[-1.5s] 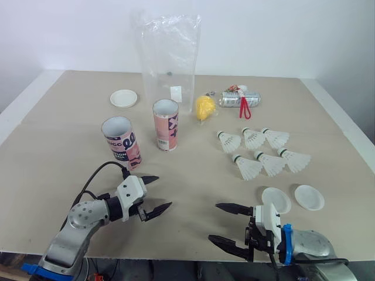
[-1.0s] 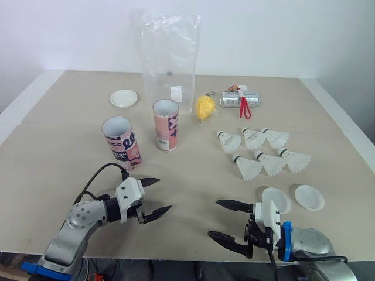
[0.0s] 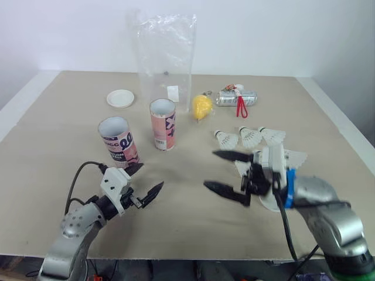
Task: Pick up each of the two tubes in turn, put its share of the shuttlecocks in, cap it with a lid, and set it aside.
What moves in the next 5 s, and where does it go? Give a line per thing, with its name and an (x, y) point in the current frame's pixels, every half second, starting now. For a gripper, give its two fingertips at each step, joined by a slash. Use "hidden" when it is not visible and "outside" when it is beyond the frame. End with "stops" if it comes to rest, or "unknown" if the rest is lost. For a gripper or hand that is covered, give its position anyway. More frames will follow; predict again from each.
pink tube with navy script lettering: (120, 143) (120, 143) (121, 143) (123, 141) (122, 141) (143, 150) (179, 166) (193, 165) (200, 163) (200, 162) (201, 160)
white shuttlecock with green band: (244, 165) (245, 165) (246, 166) (247, 166) (247, 166) (246, 165) (245, 165) (247, 166) (248, 166) (244, 163) (238, 153)
left gripper: (144, 163)/(164, 181) (133, 161)/(154, 172) (123, 159)/(144, 162) (120, 153)/(143, 155) (119, 151)/(142, 153) (137, 159)/(153, 166) (169, 172)/(175, 188) (182, 171)/(186, 190) (188, 170)/(192, 188) (188, 169)/(192, 187) (189, 167)/(193, 185)
right gripper: (212, 152)/(203, 183) (208, 149)/(202, 178) (204, 146)/(200, 172) (203, 146)/(199, 170) (203, 147)/(200, 171) (224, 154)/(212, 173) (257, 166)/(233, 175) (255, 166)/(231, 172) (249, 162)/(229, 166) (241, 163)/(235, 166) (236, 154)/(231, 160)

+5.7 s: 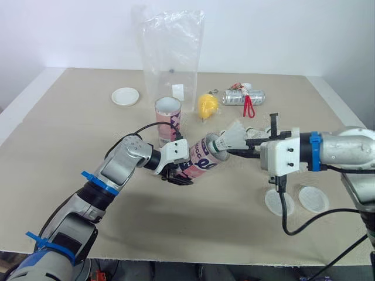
pink tube with navy script lettering: (202, 157) (201, 158) (200, 159) (195, 160) (187, 163) (188, 162) (189, 161) (191, 161) (196, 160) stops
white shuttlecock with green band: (231, 141) (231, 141) (231, 141) (230, 140) (230, 140) (230, 140) (233, 129) (239, 109) (226, 135) hidden hidden
left gripper: (189, 164)/(194, 183) (189, 166)/(194, 184) (189, 167)/(193, 186) (184, 169)/(188, 187) (176, 172)/(180, 190) (178, 170)/(182, 188) (178, 170)/(182, 188) (181, 169)/(185, 188) (185, 169)/(189, 188) stops
right gripper: (230, 142)/(226, 150) (229, 126)/(226, 152) (229, 110)/(226, 153) (249, 121)/(230, 139) (233, 146)/(213, 151) (227, 135)/(209, 140) (225, 126)/(220, 129) (231, 112)/(226, 116) (219, 139)/(215, 151) (227, 136)/(223, 163) (287, 149)/(262, 158)

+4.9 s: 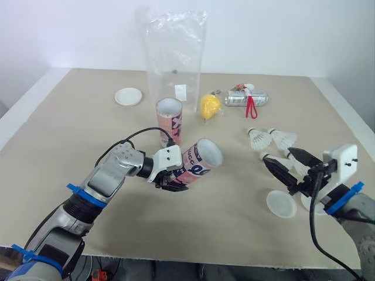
pink tube with navy script lettering: (196, 162) (199, 164) (201, 166) (202, 167) (202, 167) (201, 166) (202, 165) (202, 164) stops
white shuttlecock with green band: (277, 164) (276, 164) (276, 163) (275, 162) (273, 149) (263, 136) (244, 145) (224, 153) (213, 159) hidden hidden
left gripper: (185, 170)/(189, 188) (187, 172)/(191, 190) (189, 174)/(193, 192) (190, 175)/(195, 193) (190, 174)/(194, 192) (190, 173)/(194, 191) (190, 172)/(194, 190) (190, 171)/(194, 189) (190, 170)/(194, 187) stops
right gripper: (288, 148)/(262, 158) (283, 151)/(259, 160) (279, 155)/(255, 161) (273, 157)/(256, 161) (267, 148)/(261, 151) (263, 132)/(258, 138) (255, 125)/(251, 140) (248, 119)/(243, 141) (236, 123)/(232, 146) (215, 143)/(214, 155) (198, 159)/(200, 163)

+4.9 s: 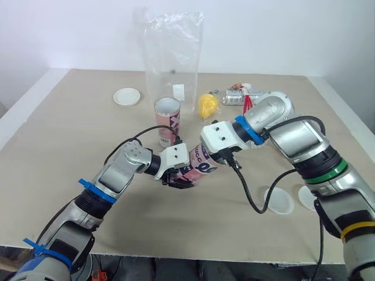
pink tube with navy script lettering: (202, 162) (201, 161) (201, 162) (201, 165) (200, 167) (206, 172) stops
white shuttlecock with green band: hidden hidden hidden hidden (201, 159) (207, 164) stops
white plastic lid: (279, 201) (278, 200) (279, 200) (281, 201) (283, 202) (282, 201) (281, 201) (281, 200) (273, 176) (240, 160) (222, 158)
left gripper: (190, 168)/(195, 186) (190, 168)/(194, 185) (193, 169)/(198, 186) (200, 171)/(205, 188) (207, 173)/(212, 190) (212, 178)/(217, 196) stops
right gripper: (199, 159)/(200, 163) (197, 159)/(199, 163) (213, 163)/(214, 168) (241, 170)/(239, 177) (268, 177)/(265, 186) (285, 178)/(279, 197) (283, 179)/(278, 200) (279, 186)/(276, 193) (270, 159)/(267, 163) (234, 141)/(232, 145) (212, 141)/(212, 146)

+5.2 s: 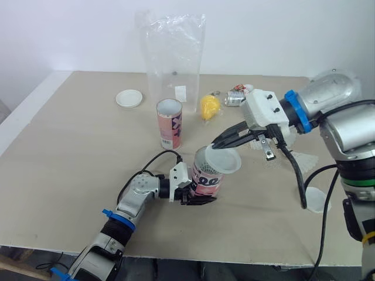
pink tube with navy script lettering: (208, 173) (208, 173) (208, 173) (208, 173) (208, 173) (207, 173) (206, 172) (206, 172) (204, 173) (204, 173) (200, 173)
white plastic lid: (223, 158) (213, 160) (212, 159) (212, 159) (212, 158) (211, 157) (210, 156) (208, 158) (207, 159) (206, 159) (203, 158)
left gripper: (213, 180)/(217, 198) (213, 180)/(216, 198) (213, 180)/(216, 198) (213, 180)/(216, 198) (213, 180)/(216, 198) (212, 179)/(216, 198) (211, 179)/(215, 198) (210, 179)/(214, 198) (209, 179)/(213, 198) (207, 179)/(211, 198) (205, 177)/(208, 198)
right gripper: (212, 143)/(212, 148) (202, 147)/(203, 151) (202, 145)/(203, 150) (203, 144)/(203, 149) (201, 140)/(206, 152) (204, 133)/(211, 151) (206, 141)/(207, 147) (198, 154)/(199, 158) (200, 156)/(201, 160) (217, 149)/(217, 153) (241, 142)/(240, 150)

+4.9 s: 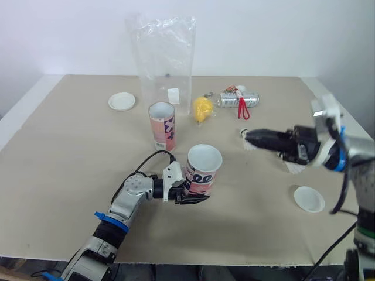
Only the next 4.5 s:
pink tube with navy script lettering: (202, 172) (195, 174) (197, 173) (196, 173) (193, 174) (187, 174) (186, 172) (206, 166) (260, 152) (302, 140)
white plastic lid: (204, 157) (196, 160) (199, 159) (197, 160) (194, 161) (188, 161) (186, 159) (210, 153) (272, 136) (322, 123)
left gripper: (206, 178)/(210, 197) (199, 175)/(202, 203) (184, 174)/(190, 200) (178, 175)/(185, 201) (178, 177)/(186, 203) (178, 175)/(187, 202) (177, 174)/(185, 201) (179, 174)/(186, 201) (187, 175)/(191, 204) (193, 176)/(196, 205)
right gripper: (246, 134)/(245, 139) (225, 172)/(218, 197) (208, 176)/(204, 202) (200, 176)/(195, 203) (193, 175)/(186, 202) (186, 174)/(179, 202) (182, 174)/(176, 200) (199, 170)/(191, 190) (244, 157)/(231, 172) (280, 146)/(262, 158)

